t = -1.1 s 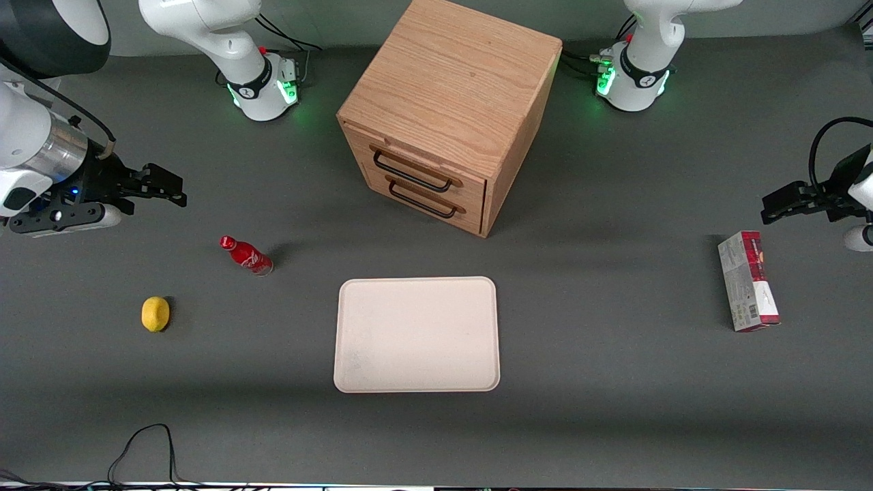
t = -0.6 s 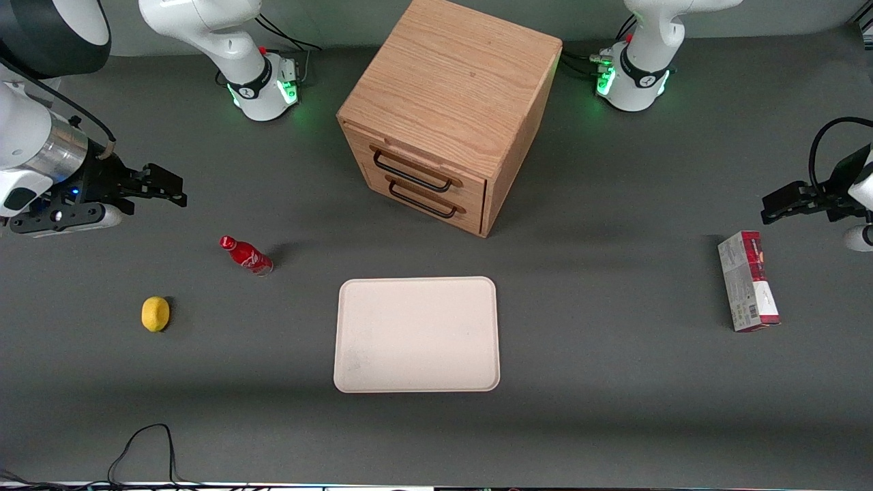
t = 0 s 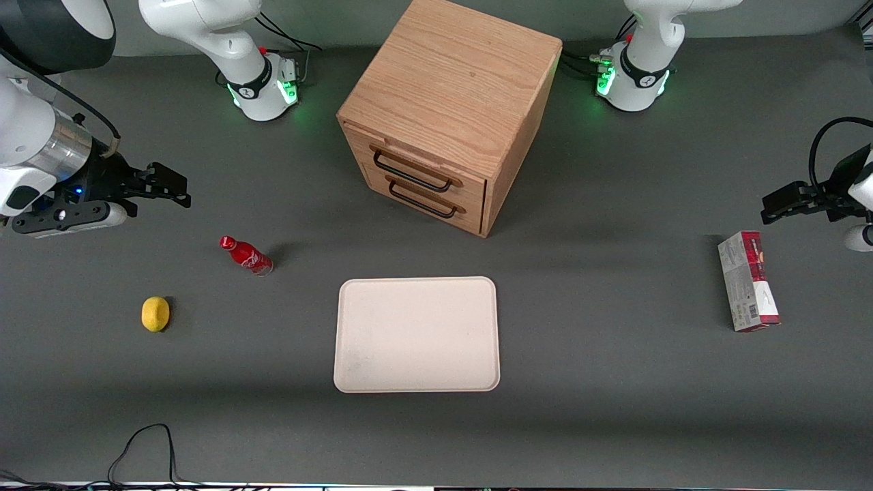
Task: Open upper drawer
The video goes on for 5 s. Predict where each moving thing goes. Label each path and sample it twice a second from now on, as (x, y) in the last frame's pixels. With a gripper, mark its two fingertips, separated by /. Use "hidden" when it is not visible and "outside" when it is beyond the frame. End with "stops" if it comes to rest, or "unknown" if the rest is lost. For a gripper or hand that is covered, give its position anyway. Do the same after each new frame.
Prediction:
wooden upper drawer: (441, 113) (441, 113) (440, 115) (439, 118) (438, 120) (438, 120) (438, 120) (438, 120) (436, 123) (429, 137) (421, 151)
gripper: (139, 212)/(188, 203) (200, 213)/(250, 195) (300, 207)/(344, 179) (353, 214)/(390, 180) (377, 238)/(407, 205) (380, 225)/(407, 190) (375, 215)/(400, 179) (378, 212)/(402, 177) (379, 221)/(403, 186) (366, 238)/(390, 203) (363, 254)/(388, 219)

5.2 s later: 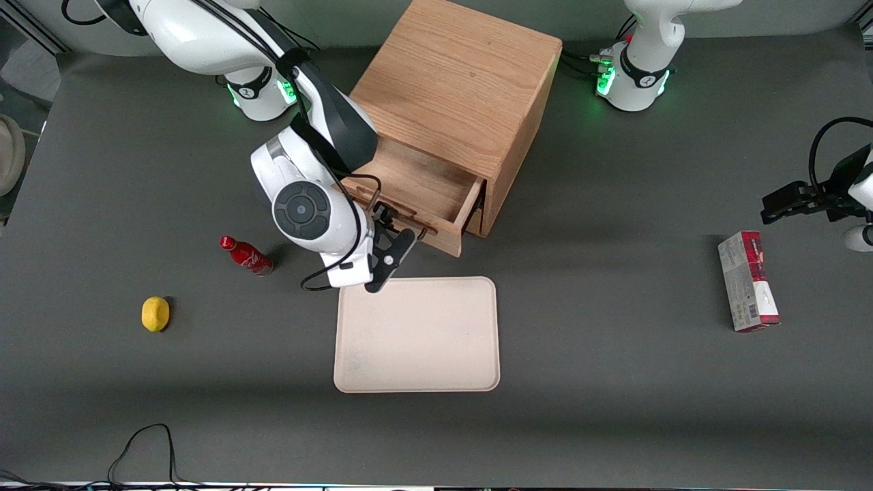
wooden upper drawer: (417, 158) (412, 168) (407, 178) (402, 188) (400, 193) (396, 201) (392, 207) (391, 210) stops
gripper: (364, 261)/(389, 226) (359, 273)/(386, 238) (352, 282)/(379, 247) (344, 288)/(372, 254) (341, 291)/(369, 259) (336, 300)/(364, 267) (333, 304)/(362, 272) (327, 309)/(356, 277) (314, 319)/(345, 286) (294, 329)/(327, 297) (232, 298)/(271, 265)

